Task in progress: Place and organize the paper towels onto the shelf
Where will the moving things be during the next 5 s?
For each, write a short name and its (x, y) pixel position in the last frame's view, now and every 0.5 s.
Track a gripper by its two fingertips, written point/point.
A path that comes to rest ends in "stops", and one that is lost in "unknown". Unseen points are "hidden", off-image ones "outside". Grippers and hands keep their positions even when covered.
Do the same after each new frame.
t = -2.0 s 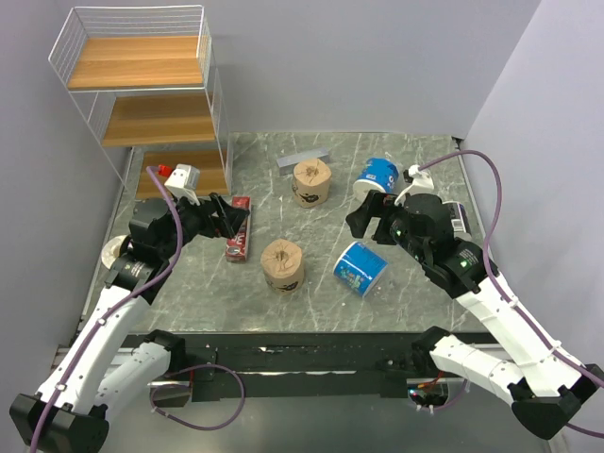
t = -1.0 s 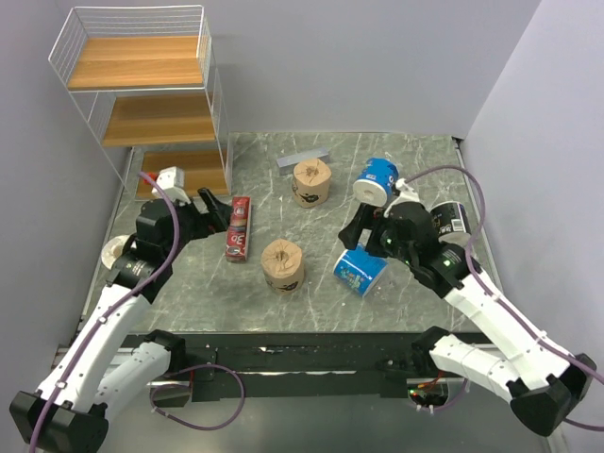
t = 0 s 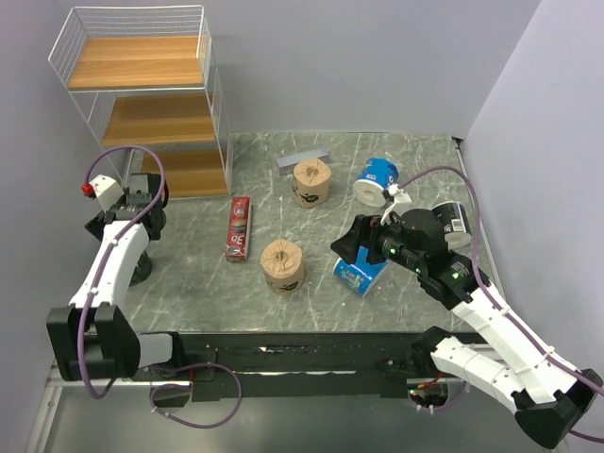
black-wrapped paper roll: (126, 260) (126, 260) (130, 259) (146, 259) (172, 237) (154, 185) (129, 121) (123, 80) (118, 59) (103, 51) (101, 45)
robot's left gripper: (109, 248)/(132, 225) (118, 256)/(140, 233) (120, 257)/(140, 239) (142, 248)/(150, 243) (177, 232)/(188, 228) (160, 190)/(172, 187) (123, 122)/(138, 119) (128, 68)/(143, 66) (126, 57)/(140, 55) (108, 49)/(123, 48) (99, 37)/(131, 33)
robot's right gripper: (333, 244)/(359, 240) (329, 239)/(354, 233) (327, 243)/(351, 235) (332, 245)/(355, 235) (336, 245)/(361, 235) (336, 243)/(361, 234) (339, 235)/(365, 227) (346, 235)/(373, 227) stops

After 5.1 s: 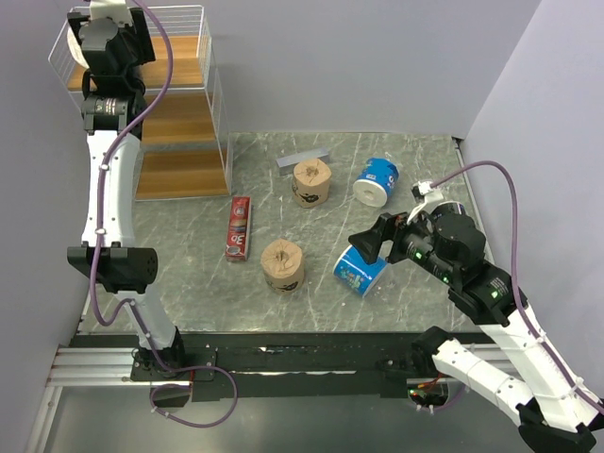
black-wrapped paper roll: (101, 44) (104, 31) stops
black-wrapped paper roll: (450, 225) (450, 225) (450, 225) (450, 225) (450, 225) (450, 225) (450, 225) (450, 225) (449, 224) (446, 223) (417, 186)
robot's left gripper: (97, 35)/(134, 31) (84, 22)/(125, 19) (97, 32)/(136, 28) (147, 116)/(185, 114) (203, 194)/(231, 193) (206, 191)/(234, 191) (206, 191)/(235, 191) (207, 191)/(235, 192) (207, 192)/(236, 192) (206, 192)/(235, 192) (184, 192)/(216, 187)
robot's right gripper: (349, 236)/(377, 228) (349, 234)/(377, 227) (346, 231)/(375, 224) (350, 214)/(381, 215) (426, 202)/(449, 227) (456, 218)/(466, 245) (450, 216)/(458, 239) (447, 222)/(454, 242) (449, 219)/(454, 233) (446, 218)/(451, 227) (416, 184)/(426, 189)

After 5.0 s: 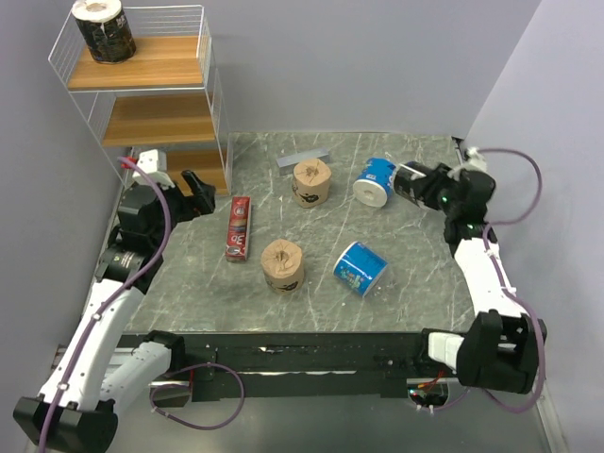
black-wrapped paper roll: (415, 183) (292, 173) hidden hidden hidden (192, 257) (192, 257) (192, 257) (193, 257) (192, 254) (176, 215)
robot's left gripper: (180, 193)/(213, 186) (122, 187)/(153, 165) (76, 195)/(106, 172) (76, 198)/(109, 175) (92, 196)/(128, 177) (135, 189)/(173, 174) (179, 232)/(211, 223) (190, 248)/(217, 239) (194, 251)/(212, 245) (199, 249)/(209, 245) (179, 206)/(190, 202)
robot's right gripper: (412, 181)/(422, 186) (290, 180)/(301, 173) (208, 248)/(213, 235) (196, 266)/(196, 252) (195, 273)/(195, 250) (231, 272)/(235, 243) (283, 265)/(298, 239) (293, 265)/(309, 241) (294, 266)/(311, 241) (297, 264)/(313, 240) (300, 263)/(316, 239)

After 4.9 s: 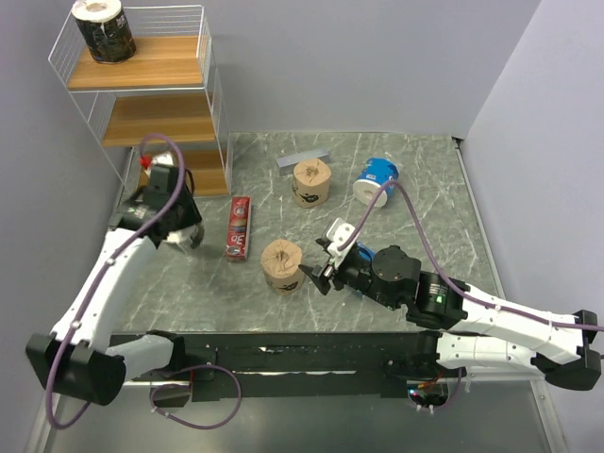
black-wrapped paper roll: (181, 228) (138, 128) (136, 93) (137, 64) (147, 54) (144, 41) (148, 34) stops
robot's left gripper: (185, 220)/(195, 216) (143, 124)/(157, 119) (155, 93)/(168, 90) (142, 52)/(157, 50) (150, 44)/(165, 43) (138, 27)/(165, 25) (130, 11)/(164, 8) (113, 61)/(150, 53) (168, 194)/(201, 187) (225, 248)/(251, 243) (255, 263)/(282, 262)
robot's right gripper: (299, 264)/(315, 240) (309, 256)/(327, 233) (316, 250)/(335, 227) (316, 249)/(335, 226) (316, 247)/(336, 224) (316, 245)/(337, 222) (316, 245)/(337, 222) (314, 246)/(335, 224) (312, 262)/(333, 243) (317, 258)/(339, 242) (325, 258)/(347, 244)

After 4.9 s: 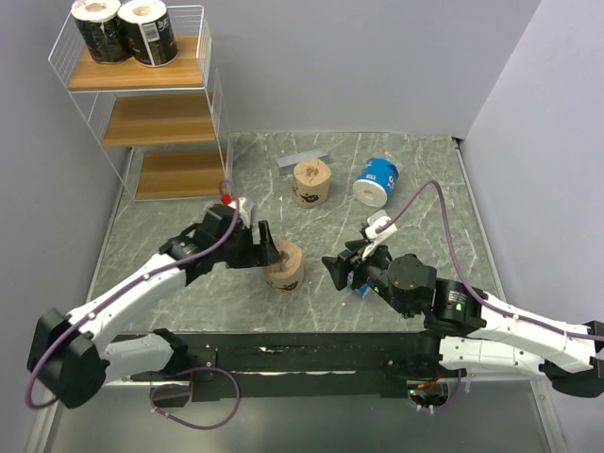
brown-wrapped paper roll: (282, 265) (282, 265) (282, 265) (282, 265) (278, 259) (241, 211) (203, 163) (172, 121) (175, 118) (179, 117) (180, 116)
robot's left gripper: (254, 260)/(280, 258) (255, 254)/(282, 251) (254, 257)/(280, 254) (259, 260)/(278, 259) (260, 254)/(271, 253) (198, 194)/(208, 189) (149, 149)/(158, 141) (150, 128)/(159, 120) (152, 124)/(162, 115) (152, 112)/(170, 96) (142, 114)/(160, 101)
robot's right gripper: (323, 257)/(345, 243) (330, 258)/(353, 244) (332, 258)/(355, 244) (333, 258)/(355, 244) (334, 258)/(356, 244) (342, 255)/(364, 242) (348, 255)/(370, 242) stops

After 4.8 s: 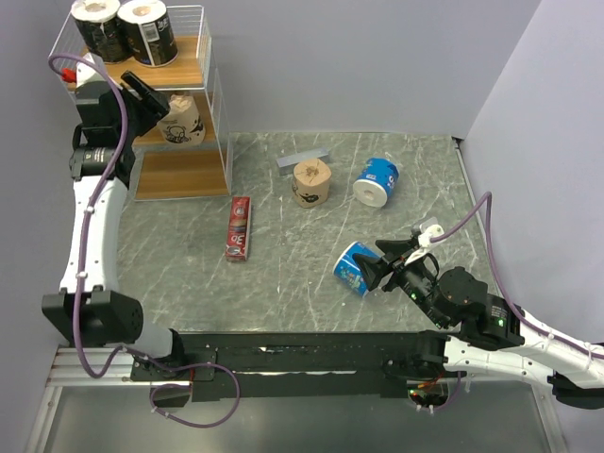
brown-wrapped paper roll: (311, 182) (311, 182) (311, 182) (311, 182) (311, 182) (311, 182) (311, 183) (311, 184) (299, 211) (283, 236) (277, 241)
robot's left gripper: (145, 112)/(166, 96) (151, 137)/(164, 128) (164, 134)/(175, 125) (157, 140)/(176, 125) (170, 194)/(196, 178) (186, 211)/(213, 199) (187, 210)/(213, 198) (192, 213)/(220, 202) (206, 214)/(235, 205) (233, 223)/(261, 215) (250, 233)/(278, 228)
robot's right gripper: (351, 253)/(374, 241) (350, 254)/(372, 241) (343, 254)/(365, 241) (321, 239)/(345, 229) (330, 171)/(355, 169) (316, 172)/(340, 170) (316, 175)/(334, 173) (316, 174)/(330, 172) (307, 196)/(316, 193) (278, 226)/(297, 217) (305, 212)/(328, 203)

